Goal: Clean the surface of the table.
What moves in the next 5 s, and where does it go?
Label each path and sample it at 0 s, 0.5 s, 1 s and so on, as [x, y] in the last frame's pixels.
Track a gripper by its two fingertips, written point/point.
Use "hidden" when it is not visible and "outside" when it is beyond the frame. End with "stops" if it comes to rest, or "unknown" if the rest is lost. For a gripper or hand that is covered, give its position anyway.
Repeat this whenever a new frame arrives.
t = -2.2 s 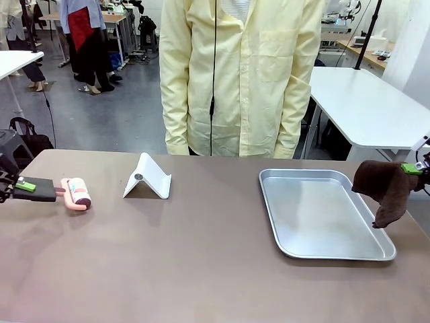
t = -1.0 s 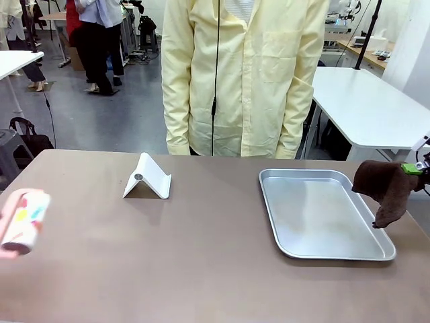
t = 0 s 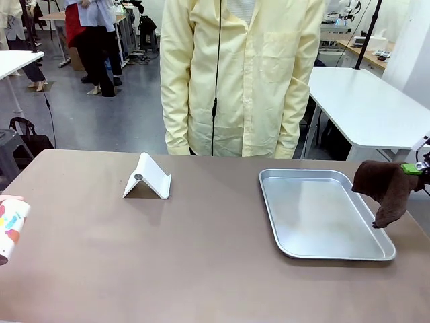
pink lint roller with black handle: [1, 227] [1, 227] [3, 225] [54, 161] [124, 143] [159, 160] [161, 172] [160, 170] [158, 166] stops
brown cloth: [386, 188] [386, 188] [384, 188] [309, 155] [245, 157] [240, 192] [247, 211] [246, 210] [240, 207] stops
robot's left gripper: outside outside outside [21, 152]/[21, 160] [113, 129]/[109, 136] [147, 152]/[141, 156] [151, 159]/[144, 162] [151, 159]/[145, 163] [149, 155]/[142, 158] stops
robot's right gripper: [401, 172]/[403, 170] [401, 172]/[403, 170] [397, 170]/[399, 168] [314, 137]/[315, 136] [239, 143]/[239, 142] [241, 181]/[241, 180] [250, 201]/[249, 200] [251, 201]/[250, 200] [235, 193]/[234, 192] [236, 197]/[234, 196] [236, 201]/[235, 200]

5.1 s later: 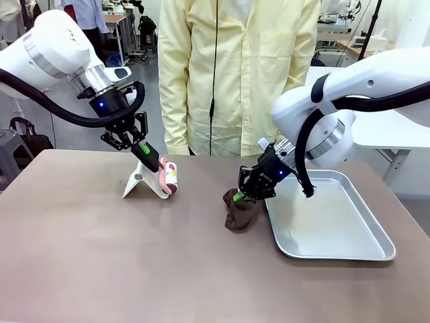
brown cloth: [241, 209] [241, 209] [241, 209] [241, 210] [244, 212] [248, 212] stops
robot's left gripper: [149, 154]/[143, 158] [146, 156]/[140, 159] [145, 155]/[139, 158] [151, 150]/[131, 160] [150, 148]/[127, 160] [144, 138]/[118, 153] [136, 140]/[110, 156] [129, 149]/[104, 165] [120, 160]/[98, 177] [88, 169]/[81, 197] [27, 151]/[40, 186]
robot's right gripper: [236, 202]/[235, 201] [235, 203]/[234, 202] [234, 203]/[233, 202] [239, 206]/[228, 198] [243, 209]/[226, 197] [246, 210]/[225, 193] [247, 209]/[224, 196] [253, 190]/[223, 186] [266, 190]/[235, 179] [326, 199]/[306, 174] [372, 200]/[371, 169]

